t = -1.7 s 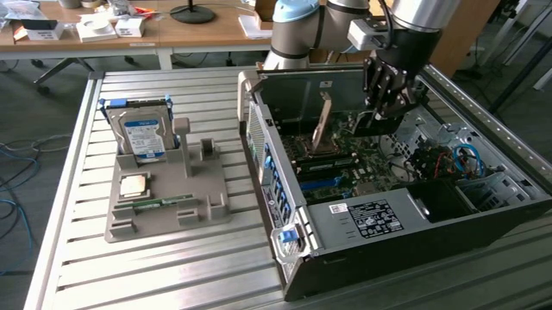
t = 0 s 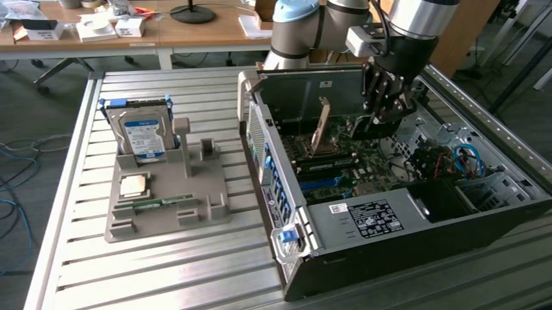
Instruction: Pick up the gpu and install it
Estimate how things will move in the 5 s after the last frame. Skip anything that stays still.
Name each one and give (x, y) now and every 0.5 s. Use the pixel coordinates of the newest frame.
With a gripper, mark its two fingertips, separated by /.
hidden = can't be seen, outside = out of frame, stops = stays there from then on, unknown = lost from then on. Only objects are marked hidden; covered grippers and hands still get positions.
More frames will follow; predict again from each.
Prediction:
graphics card with metal bracket: (354, 127) (354, 127) (354, 128) (354, 128) (353, 129) (352, 131) (350, 132) (350, 134) stops
gripper: (366, 120)/(370, 127) (365, 121)/(369, 128) (365, 122)/(369, 128) (365, 122)/(369, 128) (365, 122)/(369, 128) (362, 123)/(366, 130) (361, 125)/(365, 131) (360, 126)/(365, 132) (361, 128)/(365, 134) stops

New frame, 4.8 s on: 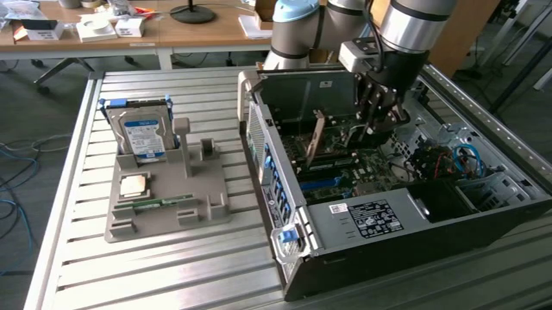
graphics card with metal bracket: (348, 137) (347, 138) (346, 140) (345, 141) (344, 143) (344, 144) (343, 146) (342, 147) stops
gripper: (359, 130)/(364, 136) (357, 132)/(362, 138) (356, 133)/(360, 140) (354, 134)/(359, 141) (354, 135)/(358, 141) (353, 136)/(357, 143) (353, 138)/(357, 144) (352, 139)/(356, 146) stops

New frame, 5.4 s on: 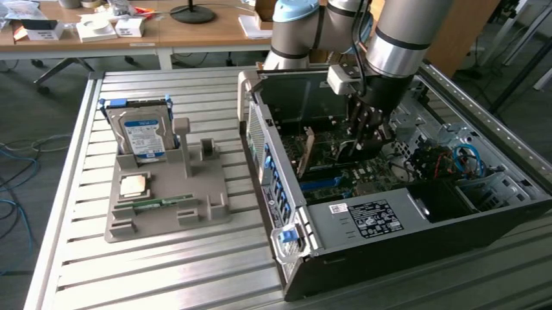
graphics card with metal bracket: (340, 152) (338, 152) (337, 152) (335, 152) (335, 153) (335, 154) (335, 156) (333, 158) (332, 159) stops
gripper: (350, 144)/(354, 151) (350, 144)/(354, 151) (348, 145)/(351, 151) (345, 145)/(349, 152) (346, 146)/(349, 153) (346, 147)/(350, 154) (345, 149)/(349, 155) (344, 150)/(348, 157) (342, 150)/(346, 157) stops

